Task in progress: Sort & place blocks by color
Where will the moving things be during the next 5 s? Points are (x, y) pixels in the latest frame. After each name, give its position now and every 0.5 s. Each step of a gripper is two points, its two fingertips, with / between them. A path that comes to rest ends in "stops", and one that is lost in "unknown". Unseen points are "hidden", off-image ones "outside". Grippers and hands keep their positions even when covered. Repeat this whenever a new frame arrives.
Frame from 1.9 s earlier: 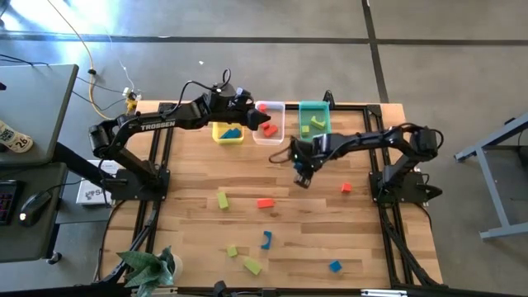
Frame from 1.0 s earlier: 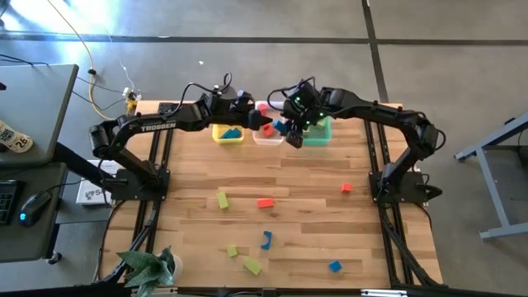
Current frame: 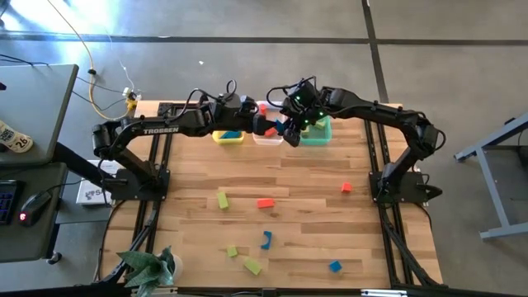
blue rectangular block: (280, 126) (278, 130) (276, 129) (272, 128) hidden hidden hidden hidden (236, 118) stops
robot's left gripper: (271, 123)/(276, 125) (274, 123)/(280, 125) (275, 126)/(279, 128) (275, 128)/(278, 129) (257, 123)/(261, 125) (230, 114)/(235, 115) (227, 118)/(234, 120) (228, 116)/(237, 118) (242, 113)/(251, 115) (241, 146)/(249, 152) (243, 165)/(251, 172)
robot's right gripper: (279, 133)/(280, 129) (276, 137)/(278, 132) (276, 136)/(278, 132) (275, 137)/(278, 130) (276, 136)/(281, 125) (276, 136)/(281, 125) (276, 136)/(281, 126) (279, 138)/(284, 128) (283, 142)/(287, 131) (284, 145)/(291, 136) (286, 137)/(295, 129)

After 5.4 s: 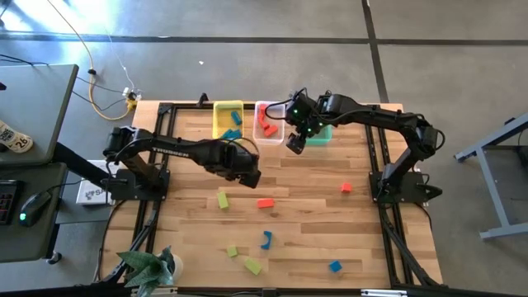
green rectangular block: (223, 200) (223, 200) (223, 200) hidden hidden hidden hidden (266, 172) (268, 172) (270, 171) (273, 170)
robot's left gripper: (234, 173)/(245, 177) (218, 184)/(230, 184) (216, 199)/(227, 198) (218, 204)/(229, 203) (220, 204)/(229, 205) (227, 202)/(231, 205) (243, 185)/(246, 190) (259, 175)/(261, 180) (265, 173)/(265, 178) (270, 172)/(270, 178) (274, 170)/(274, 177)
robot's right gripper: (290, 142)/(296, 132) (292, 143)/(296, 132) (292, 144)/(295, 132) (293, 144)/(296, 132) (292, 144)/(296, 132) (290, 145)/(294, 134) (284, 154)/(286, 143) (282, 167)/(281, 155) (272, 176)/(270, 163) (271, 177)/(270, 164) (275, 178)/(274, 165)

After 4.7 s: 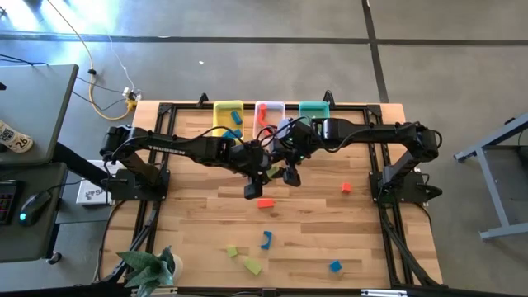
green rectangular block: (271, 171) (273, 170) (274, 169) (276, 165) (285, 146) (296, 124) (306, 105) (304, 107) (305, 109) (308, 113) (309, 114)
robot's left gripper: (270, 172)/(270, 178) (274, 171)/(274, 177) (274, 169)/(274, 177) (273, 165)/(274, 174) (270, 164)/(271, 177) (268, 162)/(269, 175) (264, 154)/(267, 166) (263, 150)/(267, 162) stops
robot's right gripper: (273, 177)/(272, 165) (275, 177)/(275, 166) (276, 176)/(276, 171) (276, 175)/(277, 170) (283, 162)/(285, 157) (297, 130)/(301, 125) (315, 100)/(320, 97) (308, 111)/(312, 109) (306, 112)/(311, 107) (312, 125)/(320, 120) (316, 140)/(323, 134)

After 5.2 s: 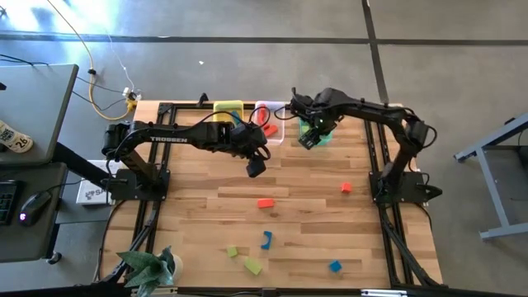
red cube: (346, 187) (346, 187) (346, 187) (346, 187) (346, 187) (346, 187) (347, 188) (330, 167) (308, 141) (287, 114) (276, 120)
robot's left gripper: (260, 147)/(265, 159) (259, 148)/(264, 159) (260, 150)/(264, 162) (260, 150)/(264, 162) (260, 150)/(264, 162) (260, 150)/(264, 162) (260, 150)/(264, 162) (260, 150)/(265, 161) (259, 151)/(265, 161) (255, 159)/(262, 170) (248, 165)/(254, 176)
robot's right gripper: (315, 141)/(323, 134) (325, 152)/(333, 145) (330, 164)/(339, 158) (344, 174)/(353, 169) (346, 178)/(357, 175) (343, 185)/(353, 184) (342, 189)/(350, 188) (327, 183)/(331, 181) (298, 149)/(302, 147) (285, 114)/(288, 111) (271, 124)/(274, 122)

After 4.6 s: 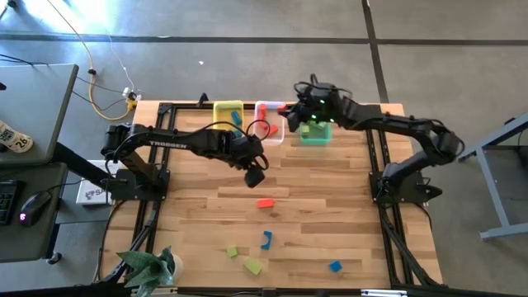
red cube: (282, 109) (275, 123) (273, 127) stops
robot's left gripper: (254, 161)/(260, 171) (247, 166)/(253, 177) (246, 167)/(252, 178) (246, 172)/(251, 184) (245, 178)/(249, 191) (245, 187)/(247, 200) (243, 196)/(245, 209) (235, 224)/(235, 239) (228, 237)/(231, 251) (232, 247)/(234, 261) (232, 246)/(235, 260)
robot's right gripper: (280, 112)/(283, 109) (271, 128)/(274, 125) (273, 133)/(275, 130) (271, 134)/(277, 129) (272, 137)/(278, 132) (271, 141)/(278, 135) (274, 152)/(281, 146) (280, 165)/(285, 157) (279, 171)/(285, 163) stops

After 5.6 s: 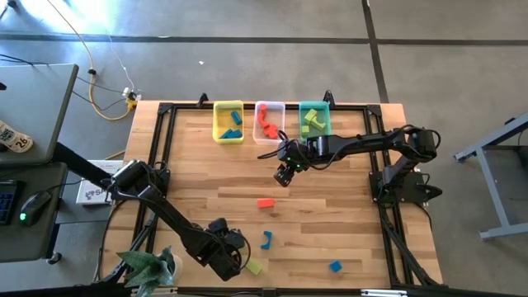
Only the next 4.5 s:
small green cube: hidden hidden hidden hidden hidden hidden hidden hidden (286, 162) (294, 145)
robot's left gripper: (233, 241)/(236, 255) (232, 243)/(235, 257) (231, 247)/(233, 255) (231, 251)/(233, 257) (241, 242)/(243, 247) (256, 228)/(258, 233) (268, 208)/(269, 213) (275, 186)/(276, 189) (287, 165)/(287, 166) (296, 142)/(296, 142)
robot's right gripper: (279, 171)/(285, 164) (279, 172)/(285, 164) (279, 172)/(285, 164) (279, 171)/(285, 163) (277, 159)/(282, 150) (286, 140)/(290, 129) (291, 131)/(296, 120) (298, 123)/(305, 113) (301, 128)/(308, 118) (298, 140)/(304, 128)

